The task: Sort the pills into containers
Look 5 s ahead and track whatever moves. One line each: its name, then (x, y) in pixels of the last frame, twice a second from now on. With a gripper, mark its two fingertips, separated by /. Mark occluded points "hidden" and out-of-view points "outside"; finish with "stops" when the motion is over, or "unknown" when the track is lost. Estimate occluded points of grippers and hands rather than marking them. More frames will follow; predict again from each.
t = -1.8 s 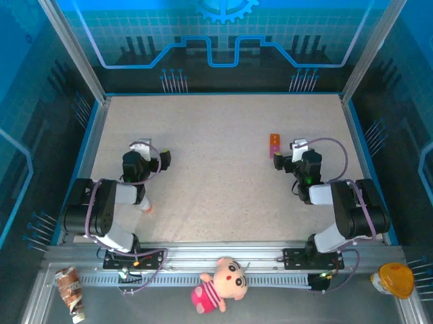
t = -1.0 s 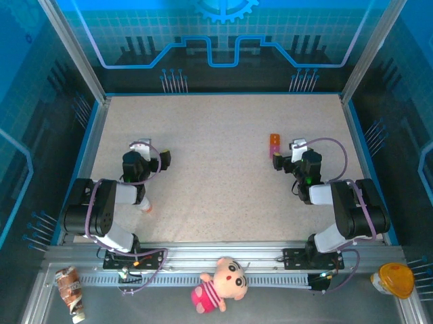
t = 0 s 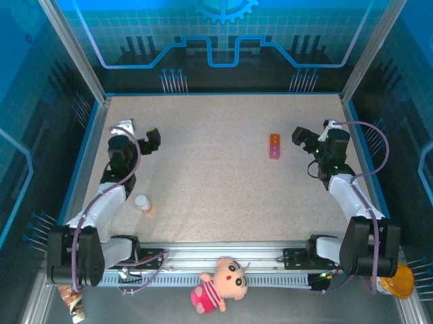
orange and pink pill box: (275, 146) (275, 146) (275, 146) (273, 148) (262, 156) (251, 164) (237, 172) (222, 180) (224, 171) stops
robot's left gripper: (129, 135)/(153, 130) (146, 137)/(167, 131) (170, 147)/(190, 143) (172, 148)/(192, 144) (172, 148)/(192, 144) (172, 148)/(191, 142) (172, 154)/(190, 147) (173, 156)/(190, 149) (181, 159)/(196, 150) (200, 166)/(210, 158) (208, 166)/(216, 158)
robot's right gripper: (299, 130)/(318, 139) (266, 142)/(285, 146) (264, 140)/(280, 144) (265, 148)/(280, 151) (268, 151)/(276, 152) (256, 165)/(264, 165) (227, 183)/(233, 181) (222, 187)/(227, 184) (224, 180)/(230, 177) (220, 179)/(228, 175) (220, 179)/(227, 175)

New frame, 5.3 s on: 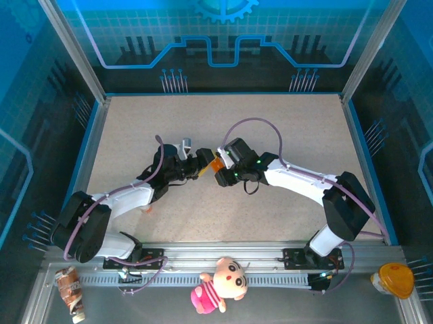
orange and pink pill box: (221, 169) (221, 170) (222, 169) (221, 171) (220, 171) (219, 170) (218, 171) (219, 172) (225, 175) (227, 181) (231, 176)
robot's left gripper: (208, 166)/(216, 157) (208, 167)/(216, 158) (209, 168)/(216, 158) (205, 166)/(211, 155) (205, 164)/(210, 153) (206, 165)/(211, 153) (206, 165)/(211, 152) (210, 160)/(214, 148) (190, 160)/(199, 146) (187, 165)/(198, 151) (187, 160)/(201, 148)
robot's right gripper: (219, 178)/(226, 174) (220, 179)/(226, 175) (220, 178)/(227, 175) (220, 180)/(227, 177) (219, 179)/(225, 176) (218, 179)/(224, 176) (216, 180)/(223, 177) (217, 181)/(223, 178) (226, 186)/(233, 181) (227, 192)/(240, 181) (244, 182)/(260, 174)

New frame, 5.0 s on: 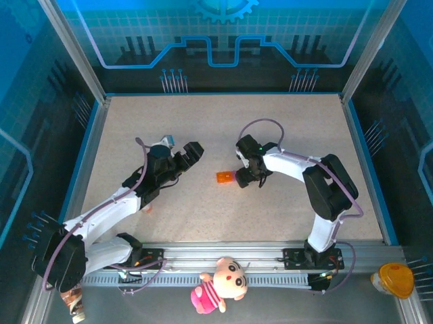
robot's left gripper: (187, 160)/(201, 148) (190, 159)/(210, 155) (193, 166)/(215, 169) (200, 172)/(221, 182) (199, 174)/(219, 185) (197, 169)/(217, 179) (197, 156)/(218, 165) (196, 158)/(216, 166) (198, 148)/(219, 155) (189, 146)/(212, 151) (180, 147)/(203, 149)
robot's right gripper: (244, 182)/(260, 174) (238, 168)/(255, 165) (233, 175)/(248, 172) (232, 174)/(247, 171) (231, 174)/(246, 171) (231, 174)/(245, 171) (230, 174)/(245, 171) (230, 174)/(245, 171) (230, 174)/(246, 171) (225, 175)/(240, 171) (223, 177)/(239, 173)

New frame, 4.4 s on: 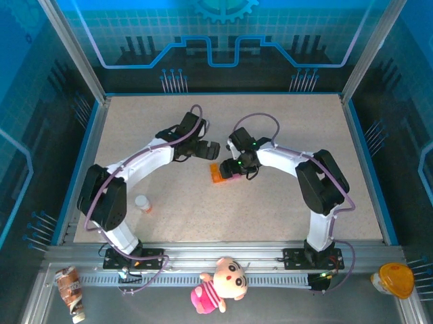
white pill bottle: (143, 204) (143, 204) (143, 204) (143, 204) (143, 204) (143, 204) (146, 204) (159, 197) (189, 177) (219, 158) (235, 148)
robot's left gripper: (191, 146)/(214, 151) (182, 147)/(205, 150) (159, 151)/(182, 147) (132, 170)/(150, 155) (114, 163)/(126, 144) (108, 167)/(118, 146) (109, 166)/(119, 145) (116, 158)/(126, 138) (160, 142)/(176, 133) (204, 156)/(221, 161) (220, 162)/(234, 178)
robot's right gripper: (225, 175)/(241, 171) (223, 177)/(239, 173) (222, 176)/(239, 172) (218, 165)/(235, 159) (155, 200)/(168, 184) (135, 210)/(146, 193) (139, 206)/(144, 198) (151, 197)/(156, 190) (213, 144)/(220, 141) (241, 141)/(247, 140) (238, 141)/(242, 141)

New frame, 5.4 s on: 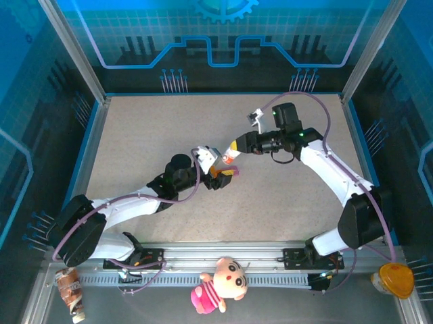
white pill bottle: (231, 153) (227, 157) (224, 159) stops
robot's left gripper: (220, 156)/(232, 171) (222, 156)/(232, 168) (223, 157)/(230, 166) (222, 156)/(229, 164) (221, 155)/(228, 162) (221, 156)/(228, 164) (225, 162)/(231, 170) (221, 156)/(228, 164) stops
robot's right gripper: (233, 147)/(237, 147) (226, 152)/(230, 153) (224, 153)/(228, 154) (224, 152)/(233, 154) (229, 145)/(240, 147) (223, 147)/(228, 148) (231, 151)/(237, 147) (226, 140)/(236, 141) (222, 144)/(229, 146) (224, 149)/(229, 149) (233, 150)/(241, 147)

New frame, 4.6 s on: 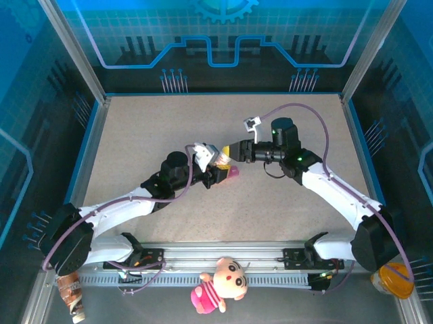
white pill bottle: (223, 159) (223, 155) (224, 151) (225, 149) (227, 148) (228, 146) stops
robot's left gripper: (222, 158)/(229, 166) (221, 158)/(228, 165) (222, 150)/(229, 158) (225, 147)/(232, 156) (225, 148)/(232, 156) stops
robot's right gripper: (225, 150)/(230, 149) (236, 148)/(244, 146) (239, 141)/(250, 145) (229, 135)/(240, 139) (228, 140)/(233, 141) (233, 138)/(240, 135) (240, 129)/(251, 134) (228, 133)/(237, 137) (232, 137)/(237, 136) (239, 130)/(247, 130) (228, 131)/(239, 135)

